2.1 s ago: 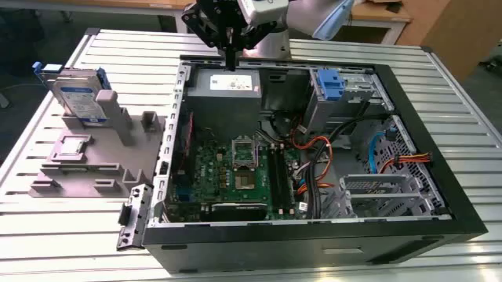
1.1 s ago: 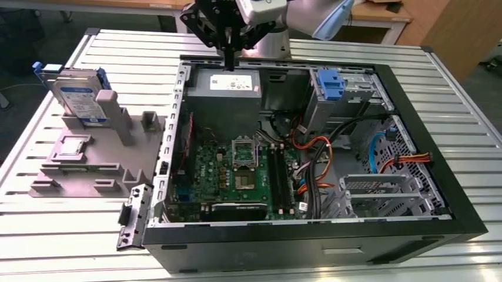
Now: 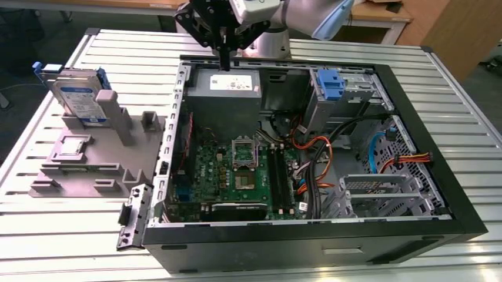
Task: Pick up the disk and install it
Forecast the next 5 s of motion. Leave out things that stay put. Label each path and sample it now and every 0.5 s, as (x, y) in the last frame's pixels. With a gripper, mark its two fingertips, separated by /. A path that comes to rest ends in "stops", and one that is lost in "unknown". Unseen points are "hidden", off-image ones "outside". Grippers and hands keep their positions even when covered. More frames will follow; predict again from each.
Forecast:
black robot gripper: (223, 70)/(227, 70) (221, 70)/(226, 70) (219, 70)/(224, 70) (218, 70)/(223, 70) (217, 70)/(222, 70) (217, 70)/(221, 70) (215, 70)/(220, 70) (214, 70)/(219, 70) (213, 70)/(218, 70) (210, 70)/(215, 70) (207, 69)/(211, 69)

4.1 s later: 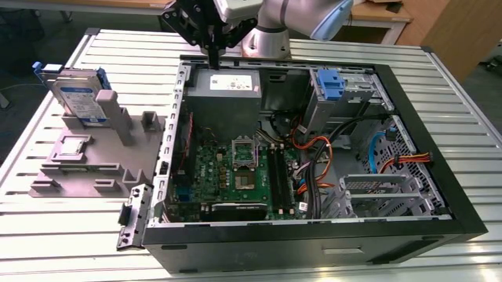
black robot gripper: (213, 70)/(217, 70) (209, 70)/(214, 70) (206, 69)/(211, 69) (202, 69)/(207, 69) (199, 69)/(204, 69) (197, 69)/(202, 69) (196, 69)/(201, 69) (194, 69)/(199, 69) (193, 69)/(197, 69) (190, 69)/(195, 69) (187, 68)/(191, 68)

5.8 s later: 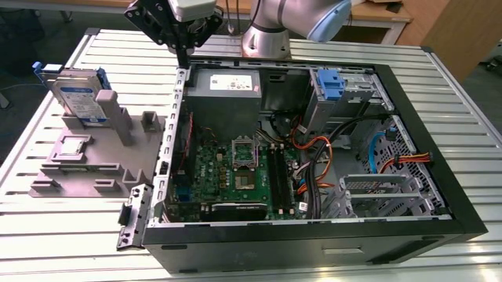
black robot gripper: (182, 68)/(187, 68) (179, 68)/(184, 68) (176, 68)/(181, 68) (173, 68)/(178, 68) (171, 68)/(176, 68) (171, 68)/(175, 68) (170, 68)/(175, 68) (169, 68)/(173, 68) (167, 67)/(172, 67) stops

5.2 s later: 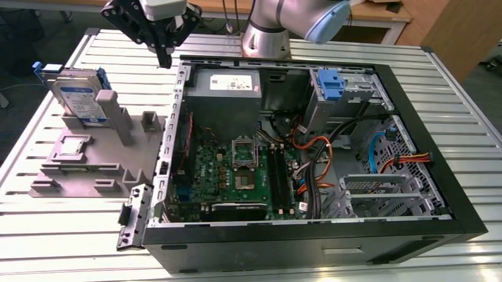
black robot gripper: (164, 67)/(169, 67) (162, 67)/(167, 67) (161, 67)/(166, 67) (160, 67)/(164, 67) (158, 67)/(163, 67) (157, 67)/(161, 67) (155, 67)/(160, 67) (153, 67)/(158, 67) (149, 67)/(154, 67) (145, 67)/(150, 67) (141, 67)/(146, 67)

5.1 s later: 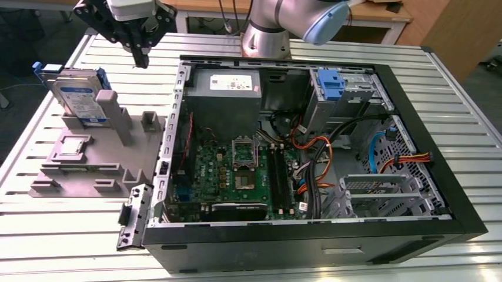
black robot gripper: (140, 67)/(145, 67) (139, 67)/(144, 67) (137, 67)/(142, 67) (135, 67)/(140, 67) (133, 67)/(137, 67) (127, 67)/(131, 67) (122, 66)/(127, 66) (120, 66)/(125, 66) (117, 66)/(122, 66) (115, 66)/(120, 66) (113, 66)/(118, 66)

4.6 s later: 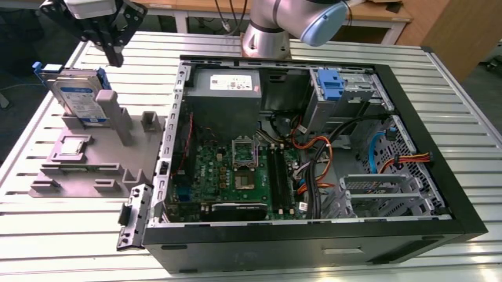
black robot gripper: (115, 66)/(119, 66) (113, 66)/(117, 66) (111, 66)/(115, 66) (109, 66)/(113, 66) (108, 66)/(113, 66) (108, 66)/(112, 66) (107, 66)/(112, 66) (106, 66)/(111, 66) (104, 66)/(109, 66) (101, 65)/(106, 65) (97, 64)/(102, 64)

